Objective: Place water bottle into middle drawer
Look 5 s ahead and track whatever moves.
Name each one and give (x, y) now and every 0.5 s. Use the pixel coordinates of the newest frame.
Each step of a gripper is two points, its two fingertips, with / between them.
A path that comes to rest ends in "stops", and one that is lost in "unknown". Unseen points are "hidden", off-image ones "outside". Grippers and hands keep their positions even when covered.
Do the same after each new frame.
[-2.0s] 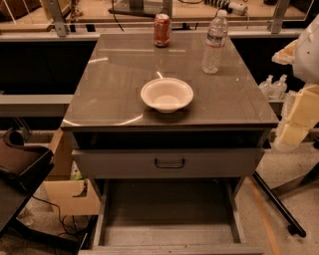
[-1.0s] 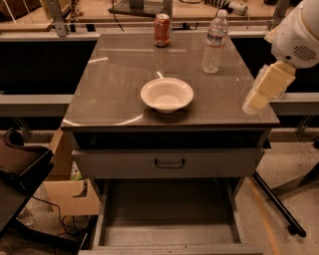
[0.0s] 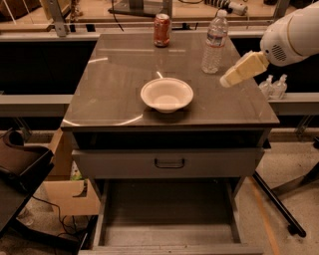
robot gripper with yellow fingers: (223, 83)/(265, 34) (216, 78)/(267, 31) (207, 75)/(266, 34) (206, 74)/(265, 34) (204, 68)/(263, 35) (201, 61)/(259, 36) (197, 56)/(252, 36) (197, 54)/(250, 38) (196, 50)/(248, 35) (194, 46)/(246, 31) (192, 45)/(242, 29)

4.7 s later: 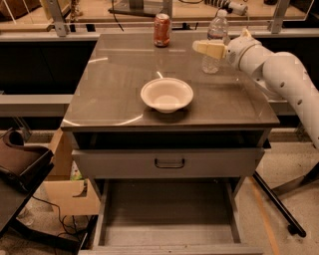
clear plastic water bottle: (215, 43) (215, 43) (211, 43) (207, 43) (205, 43) (204, 43) (210, 42) (223, 41) (246, 41) (261, 48) (271, 61)
robot gripper with yellow fingers: (194, 45)/(245, 30) (191, 45)/(240, 29) (190, 42)/(231, 30) (190, 40)/(219, 32) (191, 39)/(214, 33) (192, 38)/(213, 33) (198, 37)/(218, 32) (211, 36)/(232, 31) (233, 35)/(257, 31) (247, 42)/(274, 37) (255, 54)/(285, 49)

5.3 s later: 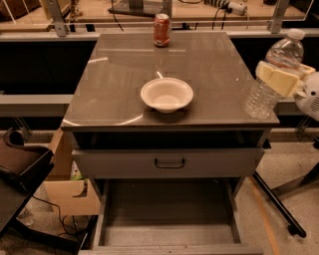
clear plastic water bottle: (276, 76) (282, 99) (283, 111) (280, 124) (275, 152) (253, 172) (236, 189) (223, 198) (215, 202) (210, 197) (202, 194)
robot gripper with yellow fingers: (258, 69)/(291, 63) (263, 92)/(298, 86) (264, 105)/(299, 98) (261, 119)/(296, 110) (256, 149)/(289, 136) (237, 172)/(263, 154) (221, 190)/(243, 171) (208, 200)/(230, 181) (201, 204)/(222, 184) (197, 198)/(216, 180) (189, 196)/(205, 178)

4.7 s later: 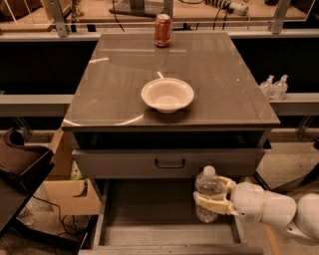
clear plastic water bottle: (208, 195) (198, 194) (187, 197) (174, 202) (167, 205) (163, 208) (161, 209) (158, 210) (155, 212) (152, 215) (151, 216)
robot gripper with yellow fingers: (195, 196)/(213, 178) (186, 196)/(201, 178) (175, 200)/(188, 181) (164, 207)/(175, 186) (158, 211)/(167, 190) (154, 214)/(163, 192) (152, 215)/(161, 193) (149, 216)/(158, 195) (145, 218)/(154, 197) (143, 220)/(152, 199) (142, 221)/(151, 201)

